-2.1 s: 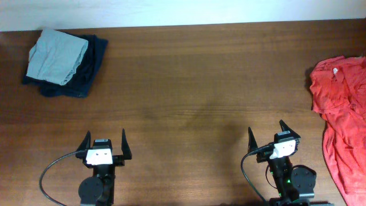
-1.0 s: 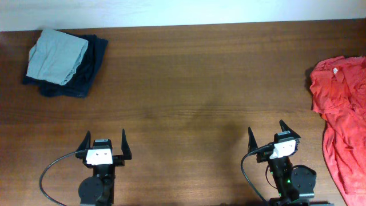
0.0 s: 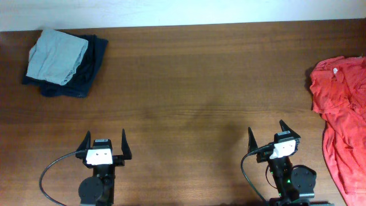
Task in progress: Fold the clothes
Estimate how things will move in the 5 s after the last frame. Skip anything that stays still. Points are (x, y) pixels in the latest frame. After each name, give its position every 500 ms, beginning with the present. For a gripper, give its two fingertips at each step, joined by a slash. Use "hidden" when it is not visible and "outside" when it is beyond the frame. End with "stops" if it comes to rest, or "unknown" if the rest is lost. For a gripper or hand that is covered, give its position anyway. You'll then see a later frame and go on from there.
robot's right gripper: (250, 128)/(280, 121) (250, 128)/(280, 121) (247, 127)/(277, 117) (288, 133)/(333, 125) (308, 110)/(356, 109) (301, 113)/(346, 112) (295, 101)/(326, 101) (277, 88)/(303, 89) (302, 72)/(324, 75) (312, 71)/(332, 75) (305, 66)/(322, 68)

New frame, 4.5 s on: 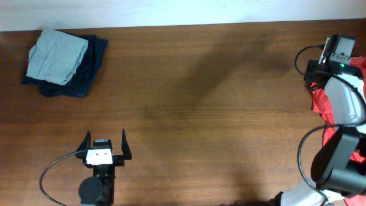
orange-red printed T-shirt: (345, 117) (345, 117) (345, 117) (345, 117) (345, 117) (345, 117) (345, 117) (345, 115) (329, 117) (293, 123) (275, 123)
robot's right gripper: (312, 71)/(332, 75) (305, 66)/(322, 68) (302, 71)/(317, 71) (303, 72)/(317, 73) (305, 76)/(319, 77) (310, 77)/(316, 78) (319, 73)/(319, 73) (351, 47)/(351, 47) (329, 25)/(329, 25) (212, 45)/(212, 45) (161, 80)/(161, 80)

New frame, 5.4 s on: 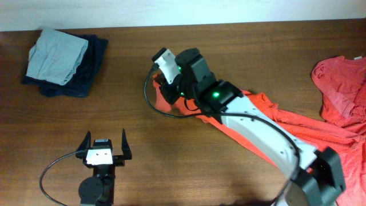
orange-red printed T-shirt: (266, 122) (256, 122) (245, 121) stops
robot's left gripper: (91, 132)/(123, 131) (91, 132)/(123, 131) (91, 132)/(123, 131) (91, 132)/(123, 131) (91, 132)/(123, 131) (99, 114)/(134, 122) (134, 87)/(159, 98) (163, 83)/(168, 89) (167, 83)/(176, 103) (183, 83)/(192, 107) (191, 76)/(203, 92)
robot's right gripper: (156, 79)/(156, 79) (168, 61)/(168, 61) (190, 51)/(191, 51) (206, 45)/(206, 44) (214, 43)/(214, 43) (214, 42)/(214, 42) (214, 41)/(215, 41) (206, 45)/(206, 45) (204, 46)/(205, 45) stops

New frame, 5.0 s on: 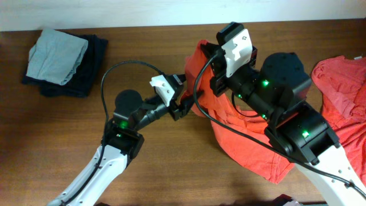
robot's left gripper: (191, 76)/(203, 92) (189, 74)/(197, 83) (185, 79)/(193, 88) (180, 77)/(192, 89) (191, 82)/(203, 95) (189, 79)/(199, 89) (188, 78)/(200, 89) (190, 79)/(202, 90) (193, 81)/(197, 84) (188, 88)/(188, 88) (176, 98)/(176, 98)
robot's right gripper: (202, 47)/(202, 46) (201, 47)/(201, 47) (201, 47)/(201, 47) (201, 47)/(201, 47) (201, 47)/(201, 47) (200, 47)/(201, 47) (200, 47)/(201, 47) (200, 47)/(201, 47) (200, 47)/(201, 47) (199, 48)/(199, 48) (183, 51)/(183, 51)

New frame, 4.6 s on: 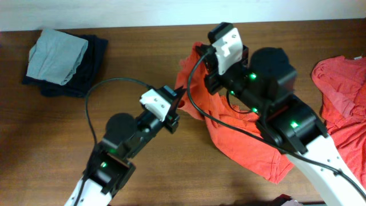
orange-red printed T-shirt: (240, 121) (238, 124) (236, 127) (232, 128) (229, 128) (223, 126) (224, 123) (214, 117) (200, 113) (192, 112) (192, 112)
robot's left gripper: (186, 89)/(186, 89) (174, 101)/(174, 101) (160, 103)/(160, 103) (143, 117)/(143, 117) (129, 127)/(129, 127) (121, 119)/(121, 119) (123, 82)/(123, 82) (107, 52)/(107, 52) (96, 42)/(96, 42) stops
robot's right gripper: (196, 49)/(197, 48) (179, 54)/(179, 54) (160, 72)/(160, 71) (148, 87)/(148, 86) (145, 90)/(150, 84) (179, 73)/(193, 62) (253, 107)/(272, 106) (255, 125)/(275, 124) (240, 125)/(257, 120) (238, 134)/(250, 130) (238, 140)/(250, 137)

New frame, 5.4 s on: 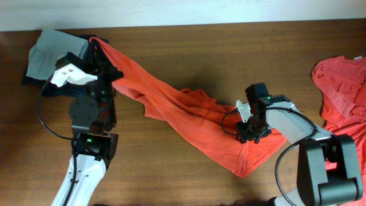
orange-red printed T-shirt: (192, 112) (192, 112) (192, 112) (193, 112) (194, 105) (183, 82) (182, 94) (184, 114) (185, 135) (181, 142) (174, 139)
robot's left gripper: (97, 41)/(97, 41) (97, 41)/(97, 41) (97, 41)/(97, 41) (97, 41)/(97, 41) (95, 39)/(95, 39) (74, 9)/(74, 9) outside outside outside outside outside
robot's right gripper: (238, 139)/(250, 136) (239, 137)/(250, 133) (243, 135)/(243, 135) (239, 127)/(239, 127) (243, 90)/(243, 90) (269, 51)/(270, 51) (320, 25)/(320, 25) (354, 40)/(354, 39) outside stops

